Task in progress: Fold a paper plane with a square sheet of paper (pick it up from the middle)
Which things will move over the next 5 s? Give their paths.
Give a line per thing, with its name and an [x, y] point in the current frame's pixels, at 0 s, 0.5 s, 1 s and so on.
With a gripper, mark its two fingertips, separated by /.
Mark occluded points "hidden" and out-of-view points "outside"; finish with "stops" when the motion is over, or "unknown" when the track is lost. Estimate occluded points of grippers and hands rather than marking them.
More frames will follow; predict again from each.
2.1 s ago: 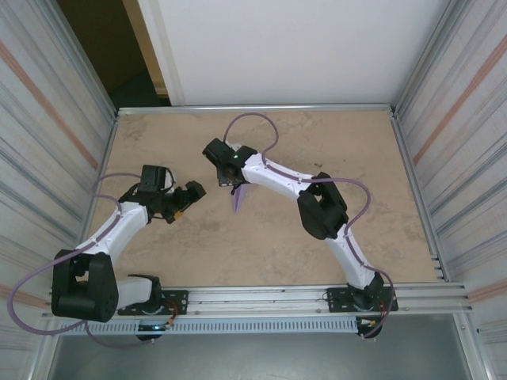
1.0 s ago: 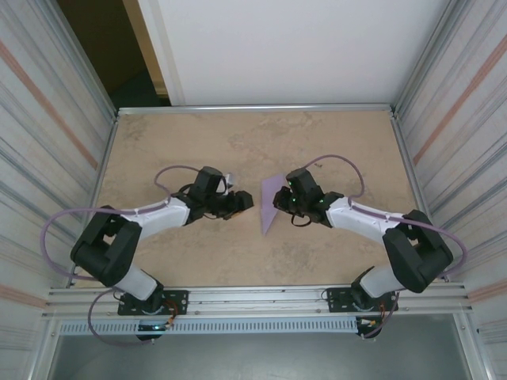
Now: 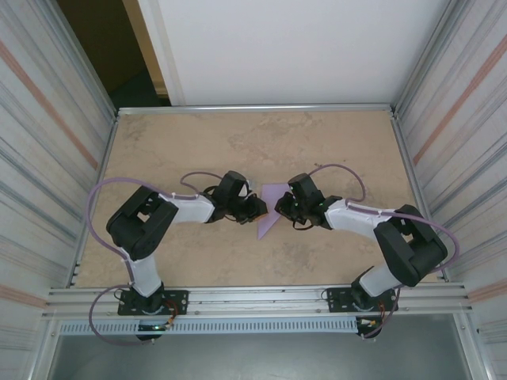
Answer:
folded purple paper: [273, 205] [272, 206] [270, 207] [271, 206] [270, 202] [269, 203] [270, 203] [271, 203] [263, 203] [271, 202] [280, 204]
robot's left gripper: [266, 214]/[268, 213] [263, 218]/[265, 217] [262, 217]/[264, 216] [256, 209]/[264, 209] [256, 211]/[265, 220] [261, 210]/[268, 219] [264, 213]/[267, 218] [259, 217]/[261, 220] [255, 215]/[257, 217] [263, 208]/[264, 210] [268, 215]/[270, 217]
robot's right gripper: [278, 207]/[280, 208] [273, 211]/[279, 215] [275, 211]/[276, 211] [279, 209]/[279, 209] [278, 204]/[278, 204] [275, 207]/[275, 207] [272, 205]/[275, 211] [283, 195]/[293, 209] [280, 194]/[294, 204] [281, 196]/[294, 210] [291, 193]/[300, 209]

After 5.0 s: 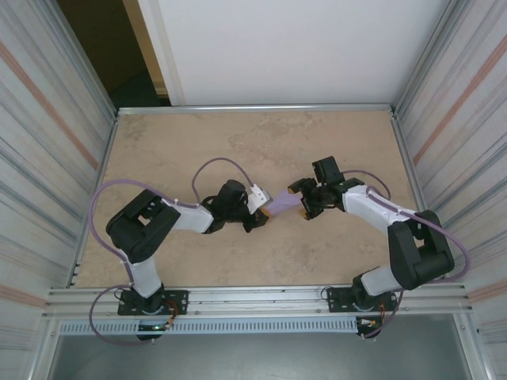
robot's left gripper: [268, 215]/[270, 217] [270, 216]/[271, 219] [269, 216]/[271, 222] [265, 218]/[267, 223] [265, 219]/[266, 223] [263, 217]/[263, 217] [262, 215]/[262, 215] [262, 220]/[262, 220] [262, 219]/[262, 219] stops
robot's right gripper: [291, 193]/[300, 209] [285, 207]/[289, 214] [285, 210]/[285, 210] [285, 210]/[285, 210] [285, 209]/[285, 210] [291, 194]/[300, 210] [289, 198]/[305, 209] [276, 210]/[293, 217] [269, 208]/[284, 214] stops

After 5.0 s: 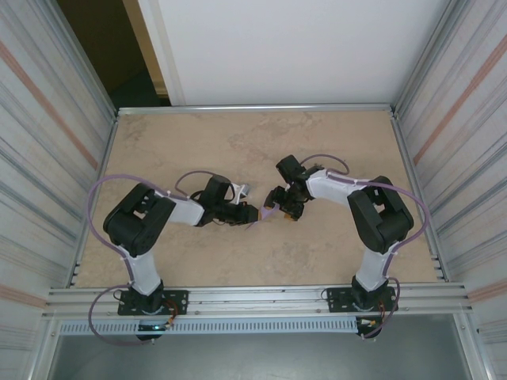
robot's left gripper: [258, 219]/[261, 218] [251, 222]/[258, 222] [253, 224]/[256, 224] [253, 225]/[256, 225] [252, 223]/[255, 223] [247, 223]/[255, 224] [248, 227]/[253, 228] [248, 227]/[251, 228] [248, 227]/[252, 227] [257, 212]/[260, 212] [263, 215]/[264, 215]

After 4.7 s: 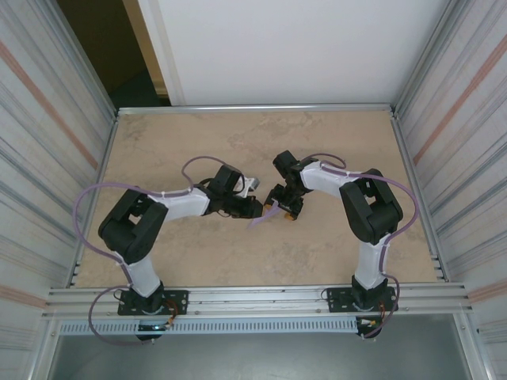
robot's right gripper: [271, 211]/[286, 218] [271, 211]/[286, 219] [272, 212]/[286, 219] [273, 212]/[286, 219] [277, 204]/[292, 212] [268, 198]/[272, 200] [269, 204]/[272, 205] [273, 207]/[275, 207] stops

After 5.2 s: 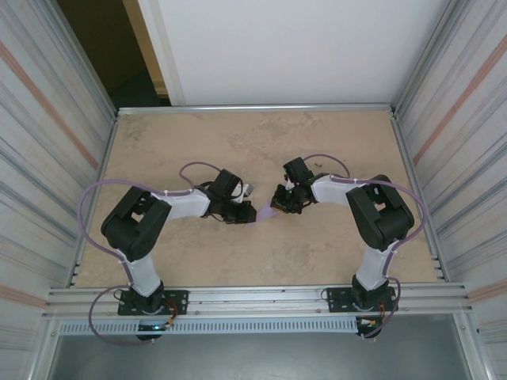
robot's left gripper: [254, 220]/[256, 220] [253, 221]/[255, 220] [254, 220]/[255, 220] [254, 221]/[255, 220] [262, 214]/[262, 214] [259, 219]/[259, 219] [250, 223]/[250, 223] [241, 229]/[241, 229] [258, 217]/[258, 217] stops
robot's right gripper: [273, 207]/[275, 208] [273, 206]/[274, 207] [262, 207]/[264, 208] stops

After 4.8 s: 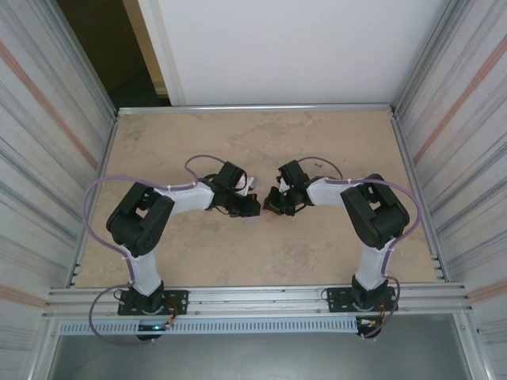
robot's left gripper: [261, 214]/[261, 214] [257, 215]/[257, 215] [257, 216]/[257, 216] [257, 216]/[257, 216] [256, 216]/[256, 216] [257, 216]/[257, 216] [257, 216]/[257, 216] [257, 217]/[257, 217] [260, 207]/[264, 206] [224, 190]/[239, 185] [206, 195]/[224, 190]
robot's right gripper: [265, 209]/[266, 209] [273, 206]/[275, 207] [287, 202]/[290, 203] [291, 205]/[293, 206] [300, 202]/[300, 203] [298, 194]/[298, 194] [270, 206]/[270, 206] [297, 206]/[297, 206] [309, 190]/[314, 193] [275, 199]/[291, 207] [266, 200]/[284, 211]

